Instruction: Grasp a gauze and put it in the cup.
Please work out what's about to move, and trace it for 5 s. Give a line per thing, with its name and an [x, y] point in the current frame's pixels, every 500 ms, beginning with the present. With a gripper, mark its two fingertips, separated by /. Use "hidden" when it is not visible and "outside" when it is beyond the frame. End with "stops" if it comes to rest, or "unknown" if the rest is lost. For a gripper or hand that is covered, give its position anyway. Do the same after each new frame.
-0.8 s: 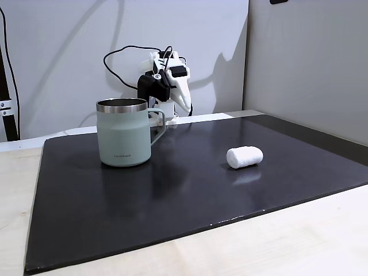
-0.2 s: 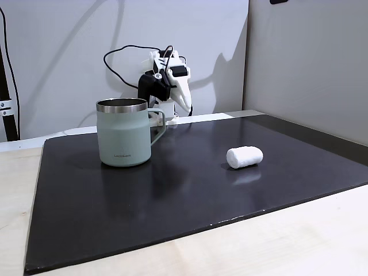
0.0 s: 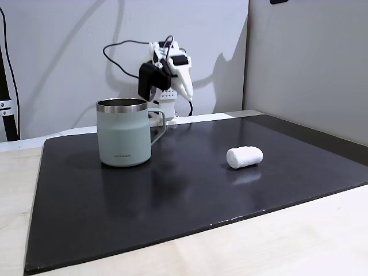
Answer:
white gauze roll: [244, 157] [244, 157] [244, 157] [244, 157] [244, 157] [244, 157] [236, 139] [218, 96] [199, 53] [157, 56] [119, 69]
white robot gripper: [191, 101]/[189, 101] [209, 82]/[206, 86] [229, 98]/[219, 102] [240, 130]/[227, 129] [245, 148]/[232, 144] [247, 157]/[234, 152] [240, 146]/[228, 140] [221, 104]/[211, 100] [201, 62]/[194, 60] [156, 65]/[157, 61] [114, 78]/[124, 72]

